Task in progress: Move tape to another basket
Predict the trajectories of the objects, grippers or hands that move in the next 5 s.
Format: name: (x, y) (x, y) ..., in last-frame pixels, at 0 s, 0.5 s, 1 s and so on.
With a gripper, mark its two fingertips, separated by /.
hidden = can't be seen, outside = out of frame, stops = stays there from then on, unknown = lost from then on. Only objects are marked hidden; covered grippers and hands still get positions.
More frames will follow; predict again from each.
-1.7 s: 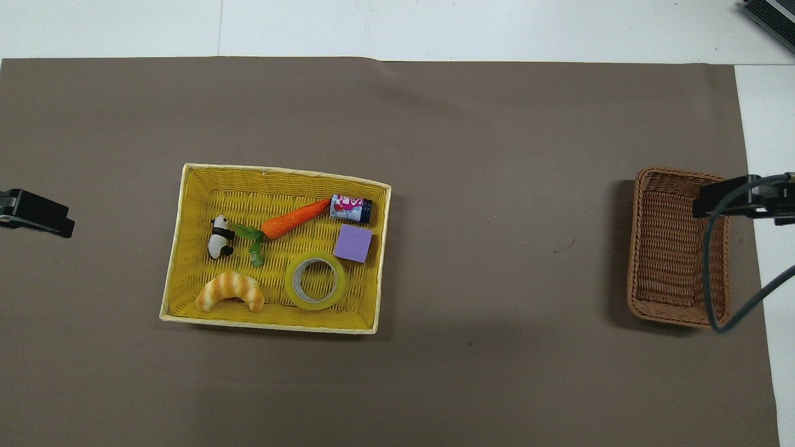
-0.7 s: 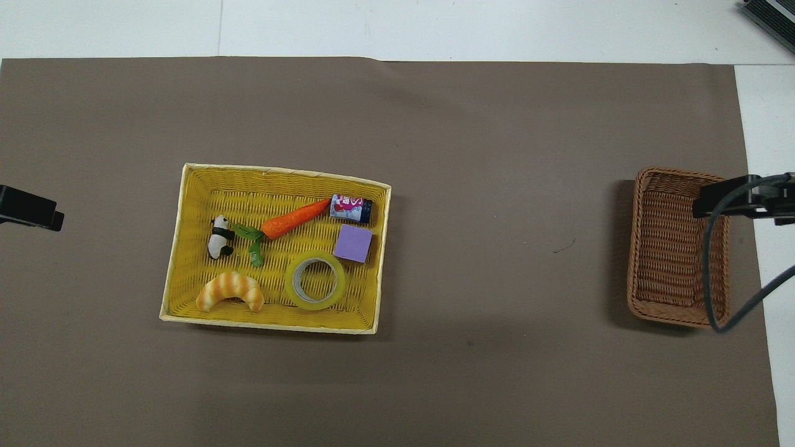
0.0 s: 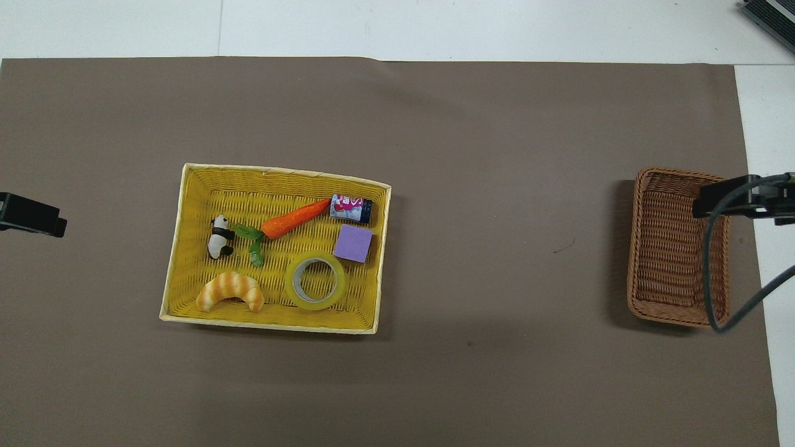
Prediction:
yellow tape roll: (316, 281) (316, 281) (316, 281) (316, 281) (316, 281) (316, 281) (315, 277) (308, 264) (307, 253) (358, 259) (433, 276)
robot's left gripper: (58, 227)/outside (102, 223)/(29, 219) (193, 228)/(126, 228) (241, 244)/(181, 246) (266, 263)/(213, 265) (306, 279)/(262, 281) (309, 279)/(290, 280) (296, 266)/(285, 266) (280, 252)/(268, 254) (340, 261)/(328, 263) (419, 276)/(406, 277)
robot's right gripper: (779, 217)/(702, 210) (779, 217)/(702, 210) (779, 217)/(702, 210) (779, 217)/(702, 210) (779, 217)/(702, 210) (779, 217)/(702, 210) (778, 217)/(701, 210) (752, 219)/(678, 215) (678, 232)/(618, 228) (566, 243)/(515, 230) (514, 270)/(472, 253)

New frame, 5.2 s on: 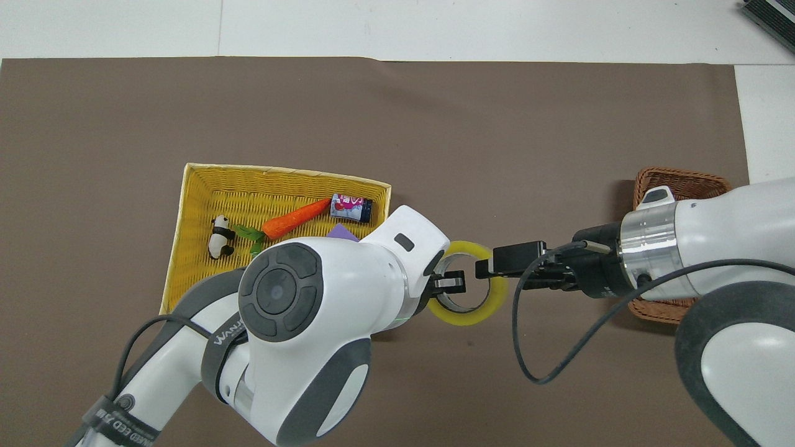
yellow tape roll: (465, 283) (487, 280) (502, 286) (508, 271) (516, 267) (533, 264) (555, 257) (672, 256) (687, 254) (689, 248) (681, 248)
robot's left gripper: (442, 282)/(429, 283) (463, 278)/(449, 279) (479, 285)/(465, 287) (489, 281)/(462, 284) (500, 267)/(440, 283) (507, 260)/(451, 288) (453, 211)/(410, 253) (394, 210)/(349, 245) (277, 191)/(227, 211) (183, 199)/(126, 197) (131, 223)/(66, 216)
robot's right gripper: (518, 280)/(476, 269) (529, 286)/(491, 282) (527, 280)/(502, 275) (521, 280)/(504, 277) (531, 272)/(531, 272) (538, 267)/(538, 267) (617, 257)/(617, 257) (666, 260)/(666, 260) (689, 258)/(689, 258) (688, 250)/(688, 250) (689, 254)/(674, 249)

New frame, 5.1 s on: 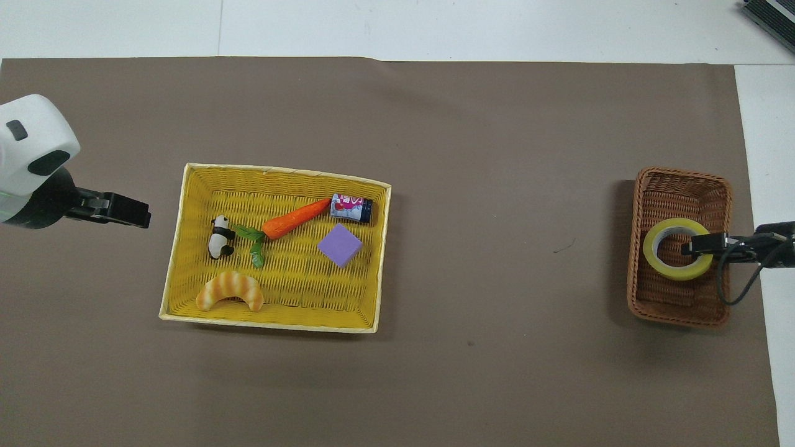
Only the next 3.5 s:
robot's left gripper: (118, 224)/(51, 216) (89, 220)/(18, 215) (76, 219)/(2, 214) (76, 220)/(2, 214) (79, 226)/(4, 220) (80, 229)/(5, 224) (67, 229)/outside (67, 229)/outside
robot's right gripper: (694, 254)/(675, 247) (734, 216)/(704, 203) (741, 190)/(695, 178) (719, 203)/(657, 191) (782, 231)/(707, 216) (784, 234)/(709, 221) outside/(727, 229) outside/(728, 230)

